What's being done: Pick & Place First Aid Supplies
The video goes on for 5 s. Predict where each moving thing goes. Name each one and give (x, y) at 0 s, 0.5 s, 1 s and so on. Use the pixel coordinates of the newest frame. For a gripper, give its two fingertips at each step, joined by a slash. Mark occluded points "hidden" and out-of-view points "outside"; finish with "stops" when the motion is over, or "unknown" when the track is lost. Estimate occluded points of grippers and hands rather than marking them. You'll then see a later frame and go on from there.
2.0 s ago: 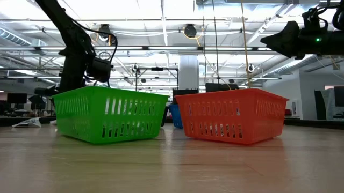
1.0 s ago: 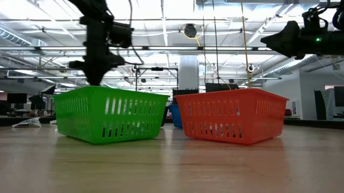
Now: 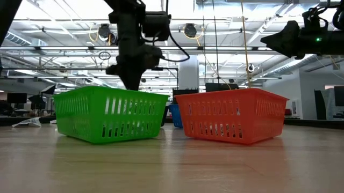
robot's left gripper: (134, 97)/(134, 97) (132, 108)/(136, 107) (131, 96)/(142, 90) (114, 92)/(118, 87) (86, 105)/(81, 103) (92, 120)/(86, 121) (93, 127)/(88, 129) (91, 128)/(91, 128) (84, 105)/(84, 105) (82, 92)/(82, 92) (127, 87)/(127, 87)

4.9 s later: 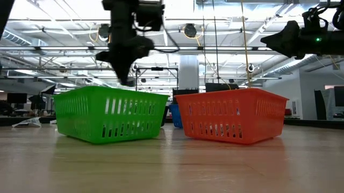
robot's left gripper: (122, 85)/(122, 85) (130, 108)/(131, 108) (136, 105)/(145, 103) (139, 102)/(143, 99) (130, 106)/(134, 105) (132, 122)/(136, 122) (138, 123)/(139, 123) (135, 108)/(135, 108) (137, 98)/(137, 98) (133, 112)/(133, 112) (132, 114)/(133, 114)

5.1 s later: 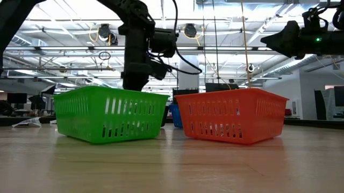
robot's left gripper: (132, 110)/(133, 109) (141, 101)/(135, 99) (144, 101)/(143, 101) (147, 114)/(147, 114) (151, 120)/(152, 122) (152, 125)/(152, 125) (143, 96)/(144, 96) (146, 87)/(147, 87) (141, 92)/(141, 92) (138, 114)/(140, 114) (143, 96)/(146, 94)

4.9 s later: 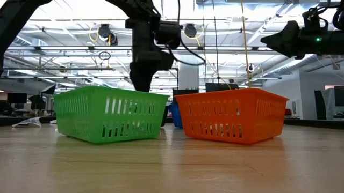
robot's left gripper: (141, 100)/(145, 98) (139, 94)/(142, 93) (118, 97)/(129, 97) (126, 100)/(136, 100) (128, 111)/(138, 111) (134, 119)/(142, 119) (134, 121)/(136, 122) (130, 119)/(131, 119) (131, 96)/(132, 96) (143, 89)/(143, 89) (142, 97)/(142, 96)

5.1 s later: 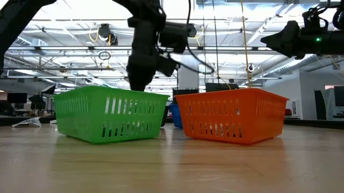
robot's left gripper: (137, 106)/(137, 106) (136, 108)/(136, 107) (132, 92)/(145, 91) (120, 96)/(134, 96) (101, 97)/(116, 98) (98, 117)/(113, 119) (104, 121)/(111, 122) (109, 116)/(110, 116) (109, 93)/(109, 93) (120, 88)/(120, 88) (126, 82)/(126, 82)

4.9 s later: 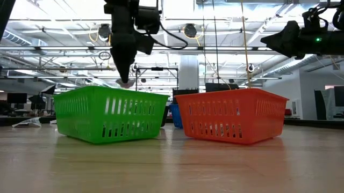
robot's left gripper: (125, 83)/(125, 83) (138, 95)/(138, 95) (137, 107)/(138, 107) (131, 99)/(141, 97) (121, 94)/(138, 92) (74, 105)/(92, 106) (50, 108)/(68, 111) (52, 115)/(71, 119) (45, 117)/(61, 121) (64, 121)/(65, 121) (71, 106)/(71, 106)

